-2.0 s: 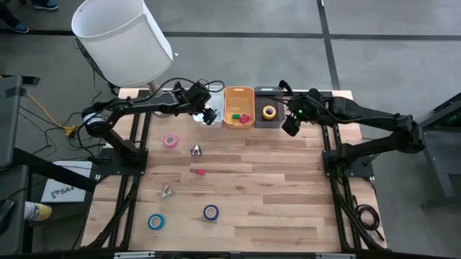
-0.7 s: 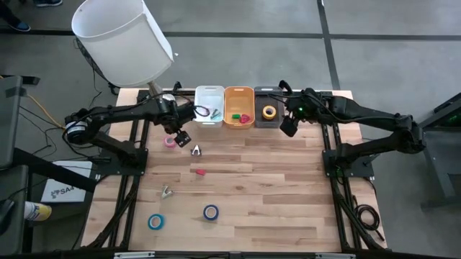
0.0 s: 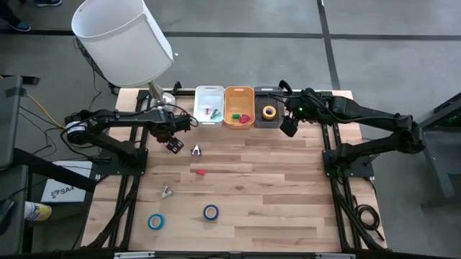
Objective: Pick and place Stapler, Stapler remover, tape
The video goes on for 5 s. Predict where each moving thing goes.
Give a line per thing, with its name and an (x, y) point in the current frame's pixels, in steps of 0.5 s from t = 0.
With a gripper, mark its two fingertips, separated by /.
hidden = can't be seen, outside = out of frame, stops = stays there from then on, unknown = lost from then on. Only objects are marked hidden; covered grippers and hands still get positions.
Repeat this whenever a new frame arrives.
pink tape roll: (171, 141) (171, 141) (171, 141) (171, 141) hidden hidden (215, 117) stops
robot's left gripper: (161, 136)/(169, 143) (162, 133)/(169, 139) (161, 136)/(168, 141) (162, 140)/(168, 144) (172, 142)/(173, 143) (206, 119)/(207, 120) (217, 108)/(218, 110) stops
robot's right gripper: (282, 117)/(290, 106) (282, 117)/(290, 106) (282, 117)/(290, 106) (282, 117)/(290, 106) (281, 118)/(288, 108) (266, 125)/(270, 113) (249, 125)/(250, 111) (227, 130)/(227, 115) (217, 132)/(217, 117) (215, 128)/(215, 120) (215, 126)/(215, 124)

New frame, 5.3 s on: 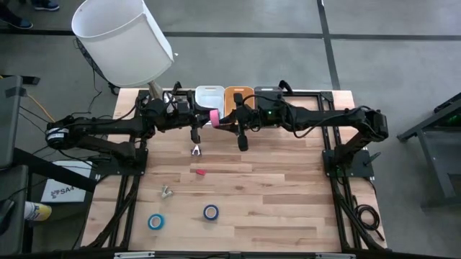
pink tape roll: (215, 118) (215, 119) (227, 111) (252, 99) (265, 98) (267, 102) stops
robot's left gripper: (218, 109)/(219, 111) (218, 109)/(219, 112) (218, 107)/(219, 115) (217, 107)/(220, 117) (216, 104)/(219, 113) (215, 104)/(218, 113) (215, 106)/(218, 115) (214, 107)/(218, 116) (210, 106)/(214, 114) (205, 124)/(208, 131) (190, 141)/(194, 147)
robot's right gripper: (215, 127)/(215, 125) (215, 128)/(215, 126) (222, 122)/(222, 120) (253, 107)/(254, 106) (263, 99)/(264, 98) (263, 98)/(264, 98) (264, 102)/(266, 102) (262, 103)/(268, 102) (261, 99)/(268, 97) (265, 88)/(271, 84) (266, 87)/(272, 82)

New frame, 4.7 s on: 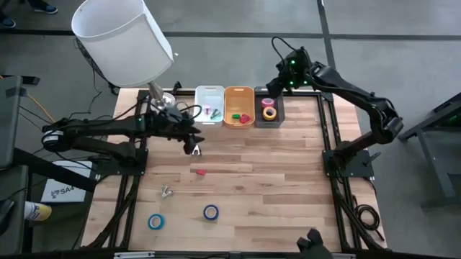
light blue tape roll: (156, 222) (156, 222) (156, 222) (156, 222) (156, 222) (156, 222) (156, 222) (166, 216) (197, 185) (226, 140) (239, 112)
robot's left gripper: (201, 132)/(204, 139) (185, 150)/(190, 156) (174, 174)/(179, 179) (158, 195)/(162, 202) (152, 213)/(153, 222) (154, 211)/(155, 220) (155, 212)/(157, 218) (165, 212)/(165, 214) (196, 178)/(197, 179) (224, 129)/(225, 130) (237, 102)/(238, 104)
robot's right gripper: (266, 86)/(272, 81) (266, 88)/(272, 83) (265, 90)/(270, 84) (265, 90)/(270, 84) (264, 91)/(269, 85) (264, 91)/(269, 85) (264, 91)/(269, 85) (264, 92)/(269, 85) (263, 95)/(267, 88) (255, 104)/(255, 96) (251, 121)/(247, 111)

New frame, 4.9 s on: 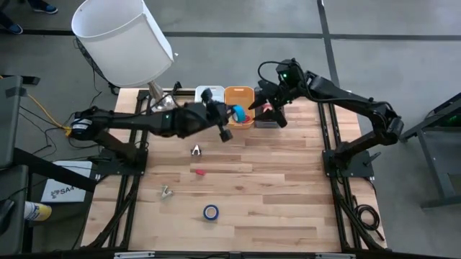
light blue tape roll: (238, 114) (239, 107) (240, 103) (241, 103) (245, 99) (255, 91) (261, 86) hidden (272, 97) stops
robot's left gripper: (236, 105)/(237, 107) (236, 96)/(237, 98) (238, 94)/(239, 95) (239, 94)/(240, 96) (235, 91)/(239, 102) (224, 93)/(227, 104) (222, 93)/(226, 104) stops
robot's right gripper: (252, 119)/(248, 110) (244, 118)/(240, 107) (240, 118)/(237, 108) (239, 114)/(238, 113) (238, 110)/(238, 109) (250, 94)/(250, 93) (261, 94)/(262, 93) (263, 94)/(265, 93) (266, 100)/(267, 99) stops

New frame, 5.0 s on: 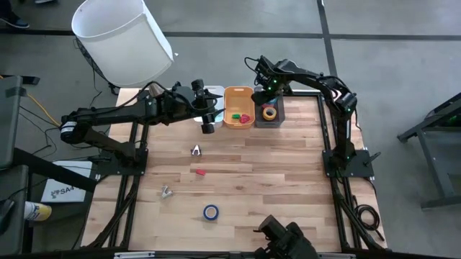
robot's left gripper: (221, 95)/(224, 106) (221, 95)/(224, 106) (221, 95)/(224, 106) (221, 95)/(224, 106) (221, 95)/(224, 107) (220, 97)/(223, 108) (215, 108)/(217, 119) (208, 125)/(211, 135) (201, 152)/(204, 162) (205, 177)/(207, 187) (206, 194)/(210, 202)
robot's right gripper: (265, 103)/(266, 102) (265, 106)/(266, 106) (263, 105)/(264, 104) (260, 105)/(263, 104) (257, 102)/(263, 99) (259, 90)/(265, 86) (260, 85)/(267, 80) (256, 90)/(261, 84) (254, 102)/(259, 94) (261, 113)/(266, 104) (263, 126)/(269, 117)

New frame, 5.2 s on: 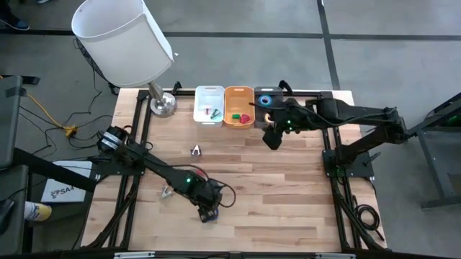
dark blue tape roll: (210, 212) (210, 212) hidden hidden (237, 146) (242, 131) (249, 112) (252, 108) (255, 106) stops
robot's left gripper: (205, 199)/(209, 208) (204, 201)/(208, 210) (206, 203)/(207, 206) (217, 184)/(218, 185) (232, 145)/(233, 146) (240, 120)/(241, 121) (247, 104)/(248, 105) (250, 101)/(251, 102) (253, 95)/(253, 97) (254, 96)/(254, 98) (253, 96)/(255, 103)
robot's right gripper: (263, 130)/(269, 121) (263, 136)/(269, 127) (264, 137)/(270, 127) (264, 129)/(269, 118) (251, 140)/(251, 129) (256, 129)/(256, 118) (258, 124)/(257, 113) (254, 121)/(252, 111) (253, 122)/(251, 112) (252, 117)/(251, 114) (252, 115)/(252, 114)

